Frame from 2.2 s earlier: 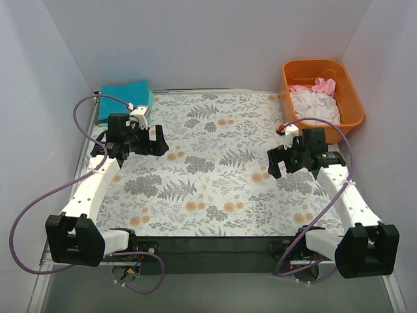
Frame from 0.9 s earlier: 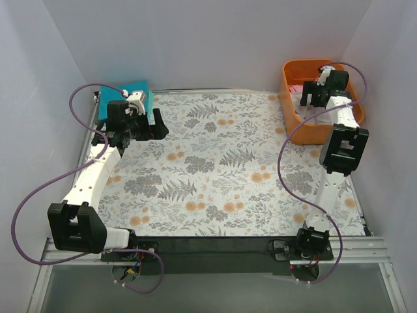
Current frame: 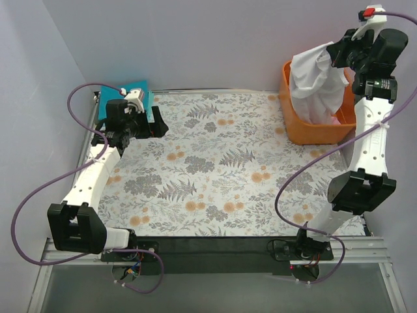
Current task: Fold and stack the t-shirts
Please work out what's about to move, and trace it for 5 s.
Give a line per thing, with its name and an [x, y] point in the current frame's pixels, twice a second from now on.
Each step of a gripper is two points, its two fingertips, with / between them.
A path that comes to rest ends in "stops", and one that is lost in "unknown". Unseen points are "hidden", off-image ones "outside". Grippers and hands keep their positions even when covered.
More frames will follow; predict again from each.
white t-shirt: [317, 86] [283, 80] [238, 138] [218, 177] [218, 176] [218, 176] [217, 175] [214, 172] [209, 169] [204, 173] [198, 173]
robot's left gripper: [146, 128]/[168, 127] [133, 120]/[155, 115] [132, 118]/[153, 114] [162, 147]/[178, 158] [187, 176]/[195, 188] [210, 186]/[216, 202] [237, 192]/[241, 206] [210, 157]/[212, 159] [154, 155]/[156, 155] [142, 162]/[146, 163] [159, 139]/[166, 142]
robot's right gripper: [328, 46]/[330, 46] [300, 24]/[302, 23] [253, 76]/[254, 75] [240, 159]/[251, 148] [250, 180]/[261, 176] [249, 167]/[258, 165] [249, 166]/[250, 166] [255, 159]/[256, 159] [241, 145]/[249, 140] [247, 154]/[257, 146] [239, 162]/[245, 157]

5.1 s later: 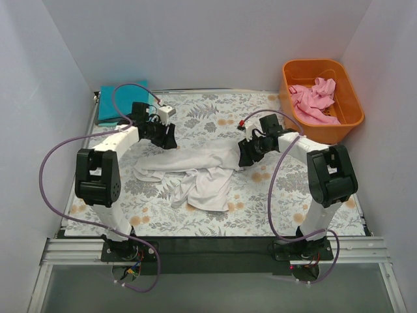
white t-shirt: [197, 173] [197, 173] [198, 170] [204, 145] [207, 115] [218, 142] [195, 159] [178, 154] [183, 152] [191, 147] [195, 143]
robot's left gripper: [169, 142]/[176, 146] [176, 150]/[183, 154] [181, 154]/[182, 154] [173, 114]/[174, 115] [149, 91]/[152, 93] [155, 113]/[157, 115] [147, 136]/[149, 135] [118, 136]/[129, 133] [121, 160]/[136, 160] [127, 169]/[139, 167] [136, 164]/[148, 164]
robot's right gripper: [239, 165]/[244, 160] [238, 164]/[240, 163] [242, 158]/[243, 157] [251, 119]/[252, 118] [280, 85]/[282, 83] [293, 75]/[295, 73] [221, 98]/[226, 90] [227, 128]/[230, 123] [223, 159]/[225, 156] [248, 129]/[252, 125] [231, 135]/[235, 129]

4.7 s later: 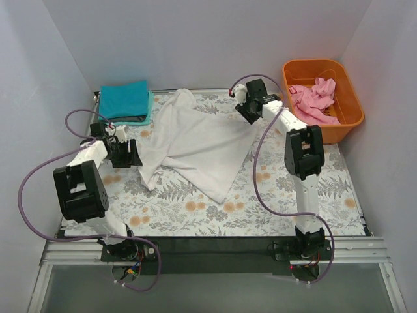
white t-shirt: [195, 143] [195, 143] [194, 144] [194, 147] [195, 150] [202, 162] [203, 166] [202, 167] [201, 168] [201, 168] [200, 164]
robot's left gripper: [131, 166]/[142, 164] [139, 173]/[149, 173] [127, 180]/[129, 180] [124, 178]/[130, 178] [139, 167]/[145, 169] [157, 198]/[160, 201] [163, 156]/[168, 158] [160, 107]/[169, 108] [167, 109]/[177, 109] [170, 107]/[179, 108] [168, 105]/[170, 105]
robot's right gripper: [249, 120]/[255, 114] [222, 158]/[225, 154] [240, 163]/[243, 160] [253, 151]/[258, 144] [237, 173]/[239, 169] [254, 189]/[255, 184] [252, 158]/[255, 152] [258, 138]/[262, 135] [257, 127]/[263, 123] [264, 128]/[267, 126] [269, 126]/[270, 125]

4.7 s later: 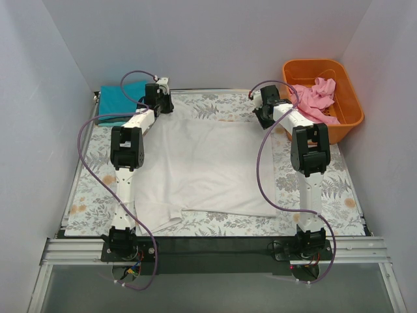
white t-shirt: [201, 168] [199, 162] [197, 157] [200, 156] [202, 155] [202, 155] [202, 155] [202, 157] [204, 160] [205, 164] [205, 166]
robot's left gripper: [172, 107]/[174, 107] [162, 100]/[164, 100] [165, 100]/[167, 100] [166, 103]/[167, 103] [164, 100]/[166, 100] [160, 91]/[174, 92] [148, 122]/[156, 127] [148, 179]/[154, 184] [151, 195]/[157, 202] [154, 119]/[165, 123] [154, 112]/[167, 114]
robot's right gripper: [266, 127]/[267, 126] [272, 123]/[273, 123] [259, 116]/[266, 113] [256, 117]/[258, 116] [269, 117]/[270, 117] [249, 117]/[266, 107] [254, 156]/[264, 147] [264, 187]/[270, 178] [269, 191]/[275, 179] [264, 105]/[271, 101] [263, 115]/[271, 112]

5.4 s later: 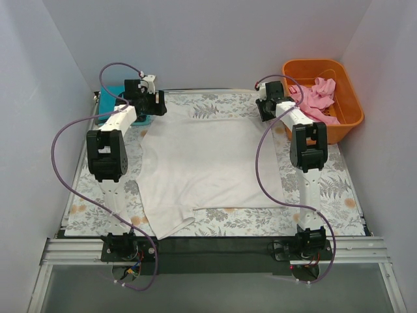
white t-shirt: [205, 166] [205, 166] [205, 166] [206, 165] [206, 161] [206, 166] [206, 174] [206, 175] [206, 175] [206, 175] [206, 171]
robot's left gripper: [153, 109]/[167, 111] [153, 112]/[165, 114] [160, 115]/[168, 115] [163, 112]/[165, 112] [158, 102]/[160, 102] [152, 122]/[154, 122] [155, 148]/[158, 149] [149, 124]/[158, 128] [152, 133]/[161, 135] [156, 135]/[160, 136] [157, 131]/[158, 131]
robot's right gripper: [263, 119]/[268, 117] [265, 118]/[267, 118] [265, 118]/[267, 118] [266, 118]/[267, 118] [270, 108]/[271, 108] [273, 124]/[274, 124] [268, 143]/[274, 139] [268, 131]/[275, 125] [264, 145]/[271, 138] [265, 144]/[270, 139] [266, 135]/[267, 134]

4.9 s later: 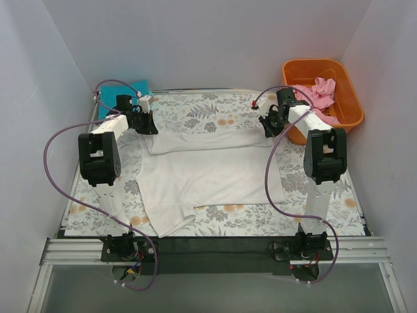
white t-shirt: [206, 174] [207, 160] [207, 167] [207, 171] stops
robot's left gripper: [157, 132]/[158, 132] [152, 103]/[154, 103] [153, 110]/[154, 110] [161, 148]/[162, 149] [163, 131]/[169, 137] [178, 137]/[186, 142] [184, 137]/[185, 137] [186, 140]/[187, 141] [173, 149]/[178, 153] [182, 152]/[187, 155] [170, 148]/[176, 153]
robot's right gripper: [266, 136]/[267, 135] [267, 107]/[268, 106] [268, 114]/[268, 113] [269, 131]/[270, 130] [268, 130]/[273, 124] [267, 134]/[272, 127] [270, 133]/[270, 132] [270, 128]/[270, 127] [270, 141]/[271, 135] [264, 134]/[267, 128] [266, 141]/[269, 135]

